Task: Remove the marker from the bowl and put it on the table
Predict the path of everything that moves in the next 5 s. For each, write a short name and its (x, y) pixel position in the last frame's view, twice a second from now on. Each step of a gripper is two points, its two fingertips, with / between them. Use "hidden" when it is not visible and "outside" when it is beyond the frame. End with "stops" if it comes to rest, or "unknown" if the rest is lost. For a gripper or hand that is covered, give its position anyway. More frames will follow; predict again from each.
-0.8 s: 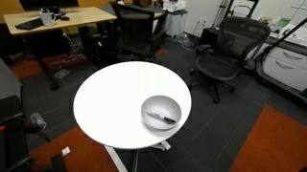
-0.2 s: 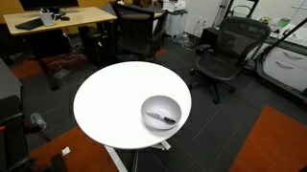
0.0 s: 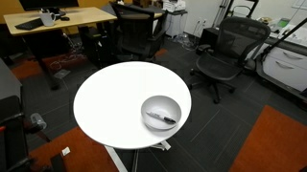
gripper: outside outside (117, 42)/(120, 25) (139, 72)/(145, 55) (146, 78)/(154, 62) (145, 85)/(153, 69) (149, 104)/(156, 87) (157, 113)/(164, 97) (157, 119)/(164, 103) (159, 124)/(166, 108) (160, 126)/(166, 113)

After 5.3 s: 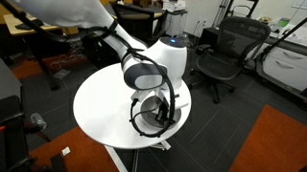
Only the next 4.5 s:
gray marker with black cap: (161, 118) (163, 112) (165, 92) (141, 86) (113, 83) (99, 93) (97, 101) (98, 106) (99, 110) (100, 115)
gripper: (162, 124)/(165, 118) (166, 119)/(167, 117) (168, 97)/(169, 95) (146, 87)/(147, 84) (117, 87)/(118, 84) (104, 97)/(106, 95) (103, 105)/(105, 102) (104, 106)/(105, 104) (104, 112)/(106, 102) (104, 114)/(106, 99)

